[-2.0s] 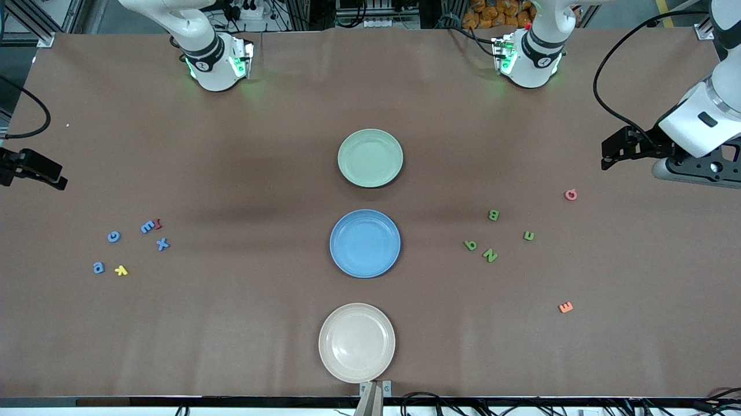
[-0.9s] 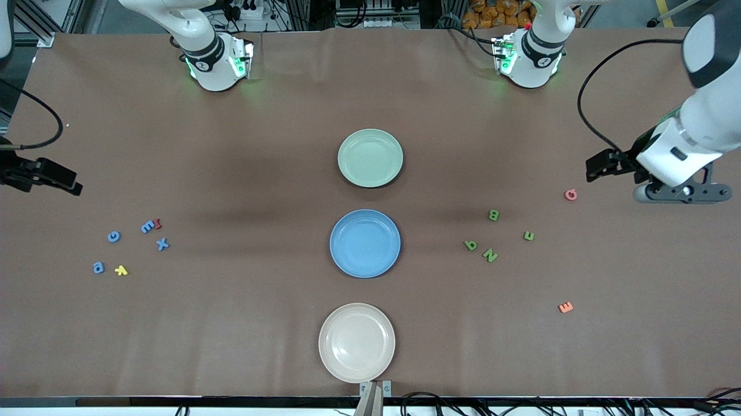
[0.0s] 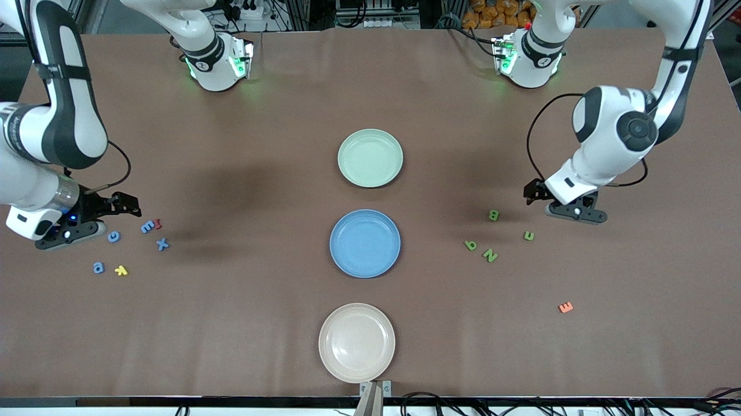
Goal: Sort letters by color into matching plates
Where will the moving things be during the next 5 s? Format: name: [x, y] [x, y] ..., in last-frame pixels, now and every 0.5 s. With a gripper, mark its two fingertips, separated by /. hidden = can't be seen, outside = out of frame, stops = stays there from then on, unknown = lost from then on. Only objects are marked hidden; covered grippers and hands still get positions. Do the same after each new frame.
blue letter X: [162, 244] [162, 244] [162, 244] [162, 244] [162, 244] [162, 244] [162, 244] [162, 244] [163, 245] [182, 246] [229, 247]
robot's left gripper: [529, 204]/[562, 210] [520, 219]/[551, 229] [518, 229]/[548, 241] [518, 232]/[546, 245] [520, 234]/[536, 240] [521, 236]/[529, 238] [510, 229]/[519, 231] [458, 207]/[467, 208] [408, 181]/[417, 180] [380, 155]/[388, 154] [375, 168]/[391, 163]
robot's right gripper: [105, 225]/[139, 214] [129, 242]/[160, 230] [147, 252]/[176, 239] [146, 250]/[174, 237] [154, 250]/[174, 241] [154, 250]/[173, 241] [154, 248]/[170, 240] [157, 246]/[167, 241] [158, 246]/[167, 242] [176, 246]/[185, 244] [226, 245]/[235, 246]

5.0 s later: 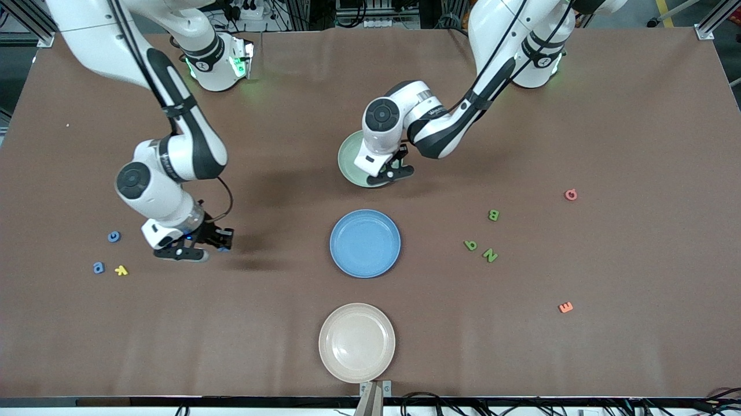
blue letter X: [223, 247] [278, 241] [326, 237] [349, 240] [355, 241] stops
robot's left gripper: [375, 166]/[389, 162] [393, 196]/[419, 181] [431, 223]/[453, 203] [443, 237]/[461, 214] [453, 253]/[471, 230] [457, 257]/[476, 235] [458, 257]/[476, 237] [463, 253]/[469, 246] [457, 246]/[463, 239] [429, 215]/[435, 208] [396, 191]/[402, 185]
robot's right gripper: [221, 245]/[230, 246] [276, 238]/[284, 240] [322, 233]/[330, 236] [347, 237]/[355, 241] [328, 236]/[355, 245] [263, 260]/[295, 265] [183, 267]/[216, 266] [113, 256]/[145, 250] [86, 241]/[117, 234] [82, 235]/[113, 229] [93, 239]/[123, 232]

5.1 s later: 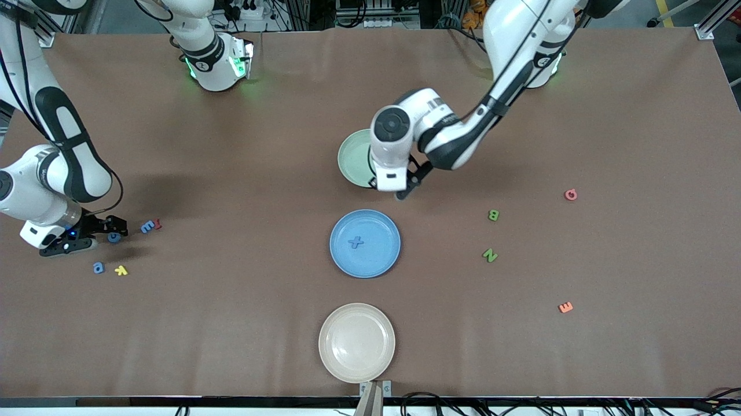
round blue letter G: [113, 237] [114, 237] [114, 240] [139, 247] [171, 256] [227, 250] [285, 243] [344, 235] stops
robot's left gripper: [385, 182]/[391, 175] [365, 160]/[375, 151] [372, 171]/[395, 153] [412, 196]/[440, 183] [436, 195]/[467, 190] [463, 195]/[493, 199] [465, 203]/[494, 210] [477, 210]/[506, 222] [479, 210]/[506, 222] [479, 210]/[507, 220] [484, 213]/[494, 216]
robot's right gripper: [95, 239]/[124, 233] [103, 240]/[122, 235] [108, 240]/[119, 237] [115, 245]/[126, 243] [165, 255]/[176, 255] [237, 254]/[248, 255] [303, 248]/[313, 249] [340, 236]/[351, 238] [332, 237]/[355, 240] [295, 248]/[327, 248] [227, 260]/[259, 254]

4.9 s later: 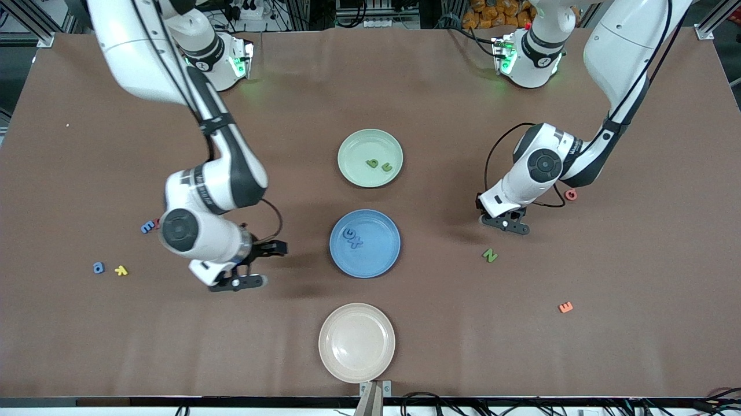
robot's left gripper: [483, 213]/[497, 216] [484, 213]/[493, 215] [454, 192]/[462, 193] [416, 168]/[426, 167] [389, 157]/[398, 155] [386, 158]/[395, 156] [384, 155]/[393, 154] [370, 155]/[390, 152] [384, 178]/[412, 170] [427, 218]/[456, 207] [459, 237]/[489, 229]
robot's right gripper: [248, 256]/[281, 252] [167, 267]/[199, 259] [108, 264]/[141, 253] [69, 265]/[102, 251] [73, 265]/[104, 251] [81, 269]/[111, 255] [79, 270]/[109, 257] [85, 271]/[108, 260] [89, 271]/[106, 263] stops

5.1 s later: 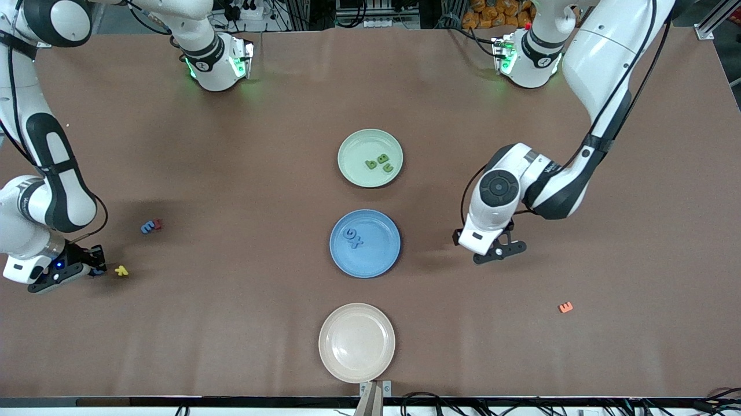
blocky blue letter g: [98, 268] [97, 272] hidden hidden hidden hidden hidden [354, 252] stops
robot's left gripper: [464, 243]/[495, 234] [483, 262]/[510, 246] [480, 271]/[501, 251] [480, 266]/[500, 247] [479, 264]/[499, 244] [480, 264]/[500, 245] [480, 264]/[500, 245] [479, 263]/[498, 245] [483, 261]/[491, 253] [484, 262]/[491, 254] [456, 241]/[464, 234]
robot's right gripper: [94, 272]/[103, 268] [94, 274]/[103, 270] [90, 276]/[99, 272] [125, 278]/[135, 275] [197, 277]/[206, 276] [283, 251]/[293, 252] [326, 248]/[335, 249] [350, 252]/[361, 253] [314, 259]/[344, 261] [235, 279]/[265, 288] [156, 288]/[183, 299]

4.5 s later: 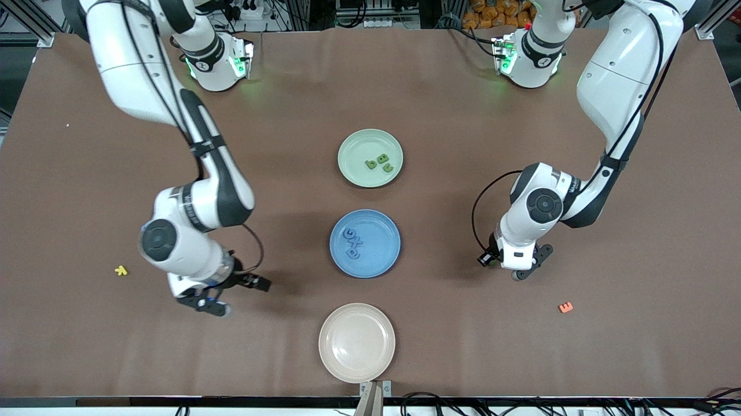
green letter N: [492, 260] hidden hidden hidden hidden hidden hidden hidden [361, 156] stops
robot's left gripper: [484, 262]/[491, 254] [457, 242]/[465, 235] [430, 211]/[438, 204] [391, 177]/[399, 170] [364, 149]/[373, 143] [356, 151]/[365, 145] [353, 162]/[371, 149] [374, 203]/[399, 186] [444, 250]/[472, 230] [492, 249]/[524, 234] [509, 219]/[545, 210]
robot's right gripper: [237, 279]/[267, 287] [158, 289]/[185, 299] [102, 273]/[128, 288] [90, 255]/[112, 273] [104, 248]/[119, 271] [116, 239]/[130, 261] [126, 231]/[139, 252] [133, 224]/[147, 245] [137, 222]/[149, 240] [139, 225]/[147, 236] [140, 226]/[146, 233]

